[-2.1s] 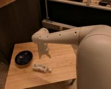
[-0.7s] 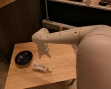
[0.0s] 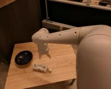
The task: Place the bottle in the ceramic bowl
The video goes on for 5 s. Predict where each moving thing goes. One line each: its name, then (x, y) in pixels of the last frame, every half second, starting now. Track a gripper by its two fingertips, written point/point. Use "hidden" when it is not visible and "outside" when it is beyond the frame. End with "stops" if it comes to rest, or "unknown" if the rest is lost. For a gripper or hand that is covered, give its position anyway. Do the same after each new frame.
robot's right gripper: (39, 58)/(50, 57) (39, 58)/(50, 57) (39, 58)/(50, 57) (39, 62)/(49, 55) (40, 64)/(48, 55) (41, 64)/(48, 56) (42, 65)/(49, 56) stops

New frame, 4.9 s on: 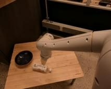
robot's right gripper: (42, 65)/(49, 56) (42, 65)/(49, 56) (42, 65)/(49, 56) (43, 73)/(49, 62) (41, 80)/(46, 67) (44, 70)/(47, 59) (48, 61)/(50, 51) (49, 61)/(50, 51) (48, 63)/(50, 53) (44, 76)/(46, 65) (44, 78)/(45, 67)

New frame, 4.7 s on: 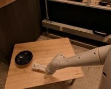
white labeled plastic bottle: (41, 68) (41, 68) (40, 68) (39, 68) (36, 69) (35, 67) (33, 64) (30, 61) (27, 58) (24, 56) (21, 55)
robot's right gripper: (44, 79)/(45, 68) (44, 76)/(45, 66) (43, 75)/(44, 64) (42, 74)/(43, 64) (41, 71)/(41, 68) (40, 69)/(41, 67) (40, 64)/(40, 63) (36, 63)/(37, 61) (34, 59)/(34, 58) (30, 57)/(30, 56) (27, 56)/(27, 55)

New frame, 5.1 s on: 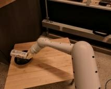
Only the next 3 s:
white labeled plastic bottle: (20, 55) (18, 54) stops
robot's right gripper: (27, 55)/(27, 54) (25, 55)/(25, 54) (24, 58)/(24, 54) (23, 58)/(24, 54) (24, 58)/(24, 54) (24, 58)/(24, 54) (24, 61)/(24, 51)

